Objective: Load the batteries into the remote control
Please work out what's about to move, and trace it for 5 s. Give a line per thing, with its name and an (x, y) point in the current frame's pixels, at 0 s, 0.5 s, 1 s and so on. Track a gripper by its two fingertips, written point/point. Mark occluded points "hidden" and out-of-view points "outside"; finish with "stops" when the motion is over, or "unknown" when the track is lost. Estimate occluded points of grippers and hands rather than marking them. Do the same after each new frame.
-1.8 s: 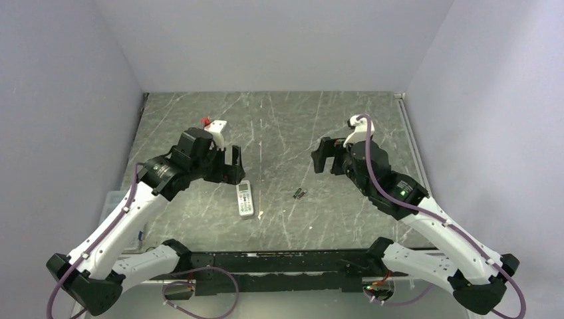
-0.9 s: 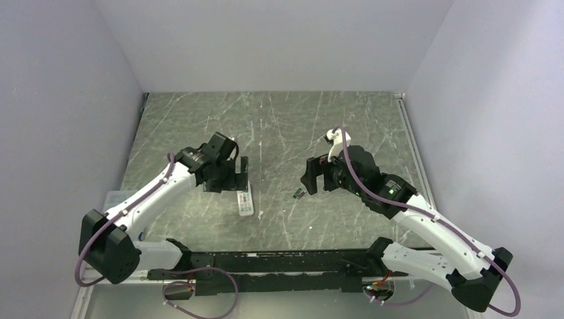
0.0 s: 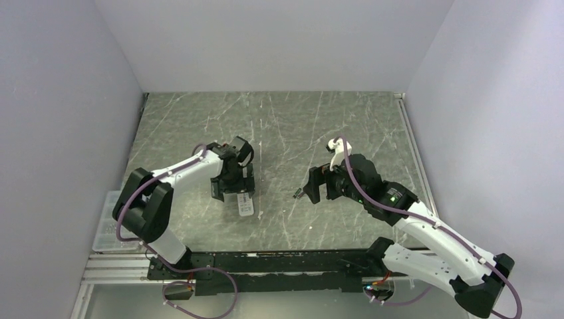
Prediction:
white remote control: (245, 198) (248, 197) (238, 197) (241, 197) (241, 197) (247, 194) (255, 190) (264, 182) (267, 176) (267, 171) (267, 170)
robot's left gripper: (224, 200)/(249, 196) (228, 200)/(252, 196) (232, 196)/(256, 193) (230, 196)/(253, 193) (231, 197)/(250, 195) (234, 198)/(247, 197) (249, 192)/(261, 190) (261, 186)/(271, 182) (263, 179)/(272, 174) (264, 175)/(272, 170) (264, 174)/(272, 169)
robot's right gripper: (304, 188)/(327, 178) (305, 193)/(327, 182) (306, 193)/(328, 183) (305, 194)/(327, 184) (304, 195)/(327, 185) (303, 196)/(325, 187) (300, 199)/(320, 190) (278, 208)/(296, 198) (266, 192)/(285, 185) (262, 185)/(279, 180) (268, 185)/(273, 183)

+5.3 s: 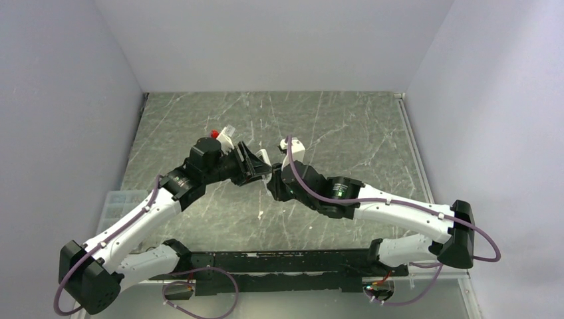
white remote control: (268, 170) (278, 169) (282, 178) (285, 181) (280, 182) (281, 183) (281, 183) (275, 181) (270, 184) stops
white battery cover: hidden hidden hidden (291, 184) (287, 182) (289, 184) (290, 186) (283, 183) (279, 186) (278, 184) (278, 181)
robot's left gripper: (264, 174)/(272, 169) (257, 178)/(273, 167) (255, 173)/(271, 163) (261, 182)/(274, 172) (268, 183)/(275, 176) (272, 181)/(275, 177) (270, 184)/(273, 181) (264, 182)/(267, 181) (260, 185)/(262, 185) stops
robot's right gripper: (269, 185)/(274, 183) (282, 185)/(288, 182) (296, 192)/(300, 187) (295, 189)/(299, 184) (290, 185)/(294, 180) (290, 186)/(293, 182) (289, 199)/(300, 179) (299, 198)/(317, 178) (298, 174)/(315, 168) (285, 186)/(294, 184) (282, 185)/(289, 185)

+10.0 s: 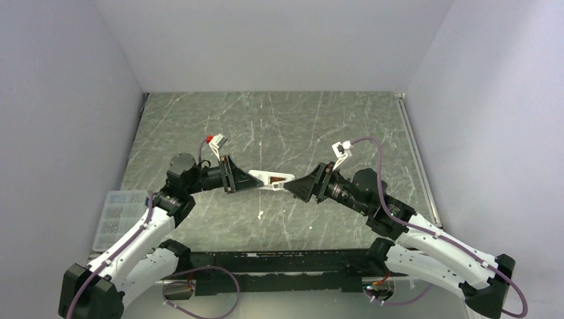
white remote control: (271, 180) (272, 182) (268, 181) (263, 182) (262, 184) (262, 185) (261, 186) (261, 187) (261, 188) stops
white battery cover: (281, 187) (314, 226) (328, 225) (327, 224) (327, 224) hidden hidden (336, 211) stops
robot's left gripper: (261, 183)/(262, 183) (262, 184)/(263, 183) (259, 182)/(261, 181) (254, 185)/(257, 185) (254, 187)/(256, 186) (253, 187)/(256, 187) (252, 188)/(255, 188) (252, 189)/(255, 189) stops
robot's right gripper: (285, 184)/(294, 182) (287, 185)/(298, 184) (295, 190)/(308, 189) (316, 207)/(334, 209) (330, 233)/(333, 233) (327, 233)/(327, 233) (326, 228)/(326, 228) (330, 215)/(330, 215) (324, 200)/(328, 201) (308, 186)/(315, 187) (297, 186)/(305, 187)

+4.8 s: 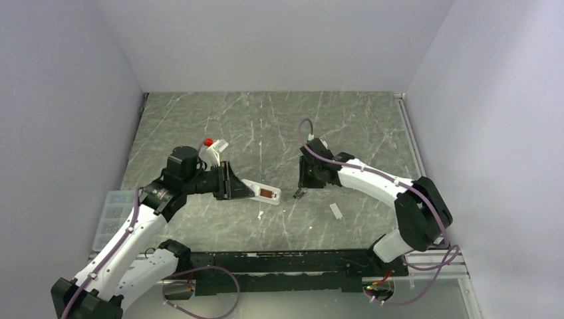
white remote control: (261, 191) (262, 193) (262, 194) (261, 197) (260, 198) (260, 199) (260, 199) (261, 198) (265, 197) (267, 199) (267, 203)
small dark battery: (300, 194) (300, 194) (300, 194) (300, 194) (300, 194) (302, 194) (303, 195) (307, 196) (306, 190) (306, 189) (284, 200)
robot's right gripper: (299, 186)/(307, 186) (297, 189)/(305, 190) (302, 190)/(308, 193) (304, 190)/(309, 193) (303, 189)/(308, 192) (303, 189)/(306, 191) (305, 190)/(306, 190) (308, 191)/(308, 191) (306, 181)/(307, 181) (306, 180)/(306, 180) (279, 195)/(279, 195)

